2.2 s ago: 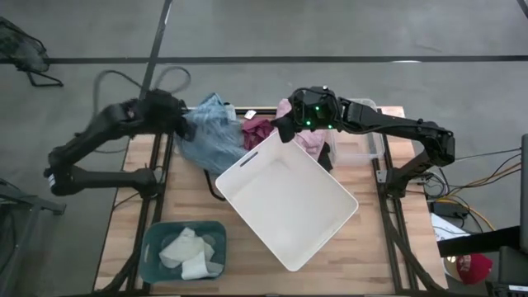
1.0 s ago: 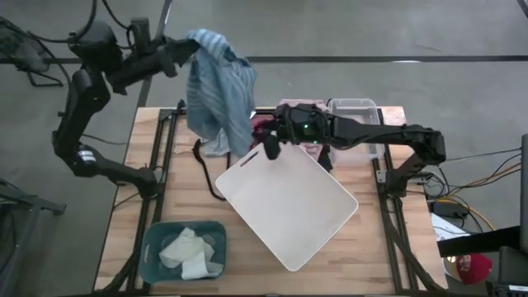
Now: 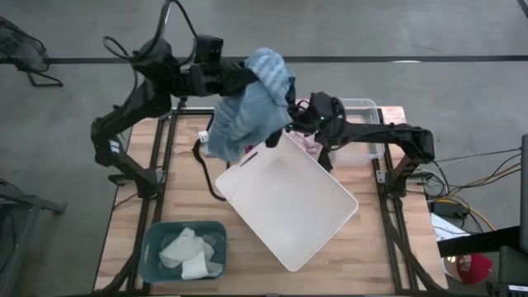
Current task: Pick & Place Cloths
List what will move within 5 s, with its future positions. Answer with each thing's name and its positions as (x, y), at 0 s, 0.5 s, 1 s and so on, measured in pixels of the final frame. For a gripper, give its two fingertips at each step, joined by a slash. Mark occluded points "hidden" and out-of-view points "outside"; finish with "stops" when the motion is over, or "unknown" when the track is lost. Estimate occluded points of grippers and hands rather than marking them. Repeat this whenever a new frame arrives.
blue striped shirt: (252, 105) (269, 138) (285, 172) (284, 200) stops
robot's left gripper: (263, 72)/(263, 72) (263, 102)/(263, 102) (269, 151)/(269, 151) (256, 172)/(258, 172) (253, 168)/(256, 169) (255, 153)/(257, 155) (236, 116)/(241, 120) (222, 123)/(226, 126) (215, 128)/(222, 130) (214, 135)/(225, 139) (216, 138)/(219, 139)
robot's right gripper: (240, 109)/(240, 97) (274, 124)/(274, 123) (302, 160)/(302, 160) (305, 197)/(305, 196) (303, 201)/(304, 196) (298, 179)/(301, 170) (293, 170)/(297, 159) (284, 161)/(287, 152) (282, 154)/(285, 146) (279, 155)/(282, 147) (274, 155)/(277, 149)

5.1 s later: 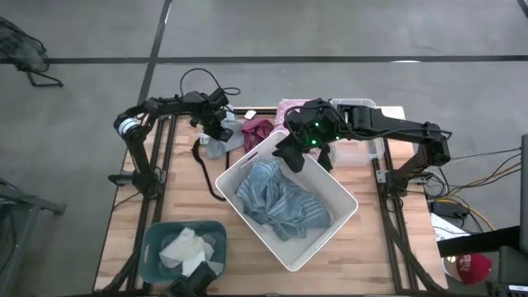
small light blue cloth: (224, 136) (224, 122) (225, 107) (233, 104) (245, 108) (257, 111) (269, 109) (280, 106) (306, 105) (336, 110) (346, 124)
robot's left gripper: (218, 138)/(219, 139) (216, 125)/(216, 126) (213, 103)/(213, 103) (228, 92)/(228, 92) (247, 103)/(247, 104) (253, 106)/(253, 106) (255, 107)/(255, 107) (255, 113)/(256, 113) stops
robot's right gripper: (274, 154)/(276, 148) (273, 145)/(275, 141) (265, 126)/(270, 118) (252, 116)/(263, 102) (244, 118)/(257, 103) (248, 114)/(254, 106) (259, 112)/(259, 111) (275, 104)/(275, 104) (309, 101)/(310, 100) (346, 104)/(347, 104) (349, 122)/(349, 122)

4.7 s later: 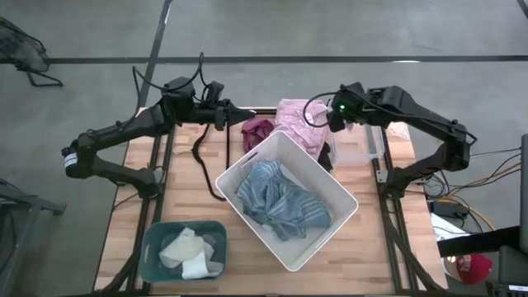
small light blue cloth: (342, 114) (348, 130) (347, 140) (347, 144) stops
robot's left gripper: (255, 114)/(255, 115) (255, 115)/(255, 115) (255, 115)/(255, 116) (256, 114)/(256, 114) (256, 110)/(256, 111) (262, 103)/(265, 103) (271, 95)/(280, 92) (274, 111)/(284, 107) (273, 117)/(283, 113) (271, 127)/(282, 125) (276, 130)/(286, 128)
robot's right gripper: (348, 110)/(349, 110) (346, 128)/(347, 127) (345, 139)/(348, 137) (338, 132)/(348, 129) (328, 117)/(343, 112) (323, 116)/(336, 112) (323, 117)/(334, 113) (324, 122)/(334, 117) (316, 120)/(324, 115) (317, 121)/(325, 115) (319, 123)/(326, 118)

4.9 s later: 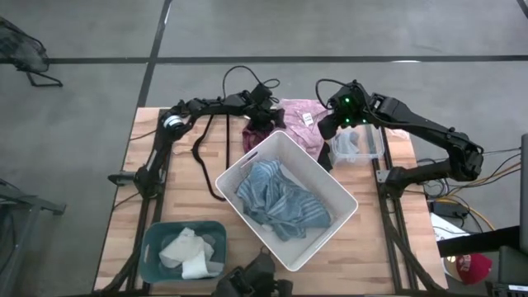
pink shirt: (300, 129) (299, 128) (295, 126) (288, 120) (283, 108) (277, 103) (264, 180) (278, 190) (275, 197) stops
robot's left gripper: (275, 130)/(285, 127) (277, 133)/(280, 132) (280, 125)/(281, 125) (279, 109)/(280, 109) (274, 91)/(274, 90) (265, 89)/(266, 89) (260, 165)/(260, 165) (271, 182)/(271, 183) (268, 188)/(269, 189) (279, 164)/(279, 165) (278, 111)/(278, 112)
robot's right gripper: (319, 124)/(325, 119) (321, 119)/(326, 115) (322, 118)/(325, 116) (322, 118)/(324, 116) (322, 117)/(325, 115) (321, 113)/(326, 111) (321, 118)/(327, 117) (318, 120)/(321, 119) (313, 113)/(315, 112) (305, 111)/(309, 110) (302, 121)/(306, 118)

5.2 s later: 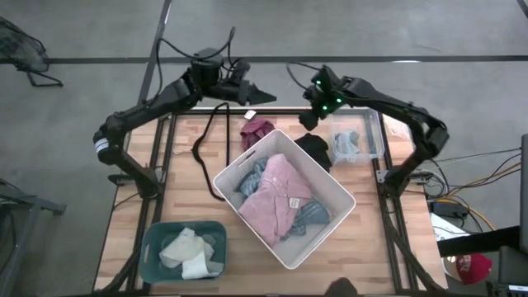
black cloth: (314, 153) (314, 153) (314, 153) (314, 153) (313, 151) (308, 140) (306, 113) (335, 101) (349, 120) (350, 129) (352, 132)
robot's left gripper: (275, 99)/(276, 99) (274, 92)/(274, 91) (272, 88)/(273, 87) (271, 87)/(272, 86) (271, 87)/(272, 86) (271, 87)/(272, 86) (272, 86)/(272, 87) (271, 93)/(272, 93) (271, 106)/(272, 107) (271, 111)/(272, 112) (262, 86)/(263, 86)
robot's right gripper: (300, 123)/(303, 119) (304, 131)/(308, 126) (305, 138)/(308, 130) (308, 143)/(310, 136) (307, 148)/(309, 141) (305, 133)/(305, 133) (307, 107)/(307, 107) (346, 92)/(346, 92) (354, 117)/(354, 116) (348, 127)/(355, 122) (337, 114)/(348, 104)

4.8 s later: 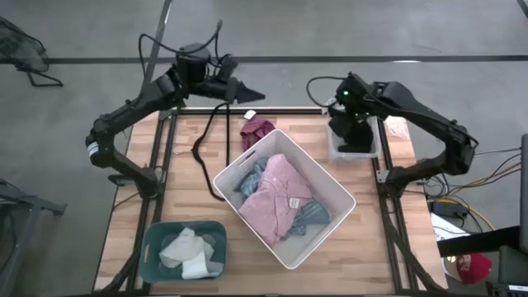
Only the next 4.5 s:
maroon cloth: (257, 134) (257, 134) (257, 134) (257, 134) (257, 134) (257, 134) (257, 134) (257, 134) (261, 133) (268, 128)
teal basket of white cloths: (183, 252) (183, 252) (183, 252) (186, 255) (192, 260) (194, 264) (198, 266) stops
robot's left gripper: (264, 98)/(265, 98) (258, 80)/(260, 80) (241, 93)/(247, 93) (238, 118)/(245, 122) (240, 128)/(246, 132) (244, 125)/(250, 130) (247, 129)/(250, 131) (249, 130)/(249, 130) (259, 120)/(259, 120) (266, 107)/(266, 107)
robot's right gripper: (339, 120)/(348, 111) (337, 110)/(348, 100) (334, 124)/(346, 114) (334, 147)/(344, 142) (333, 143)/(344, 140) (332, 143)/(344, 140) (330, 140)/(340, 138) stops

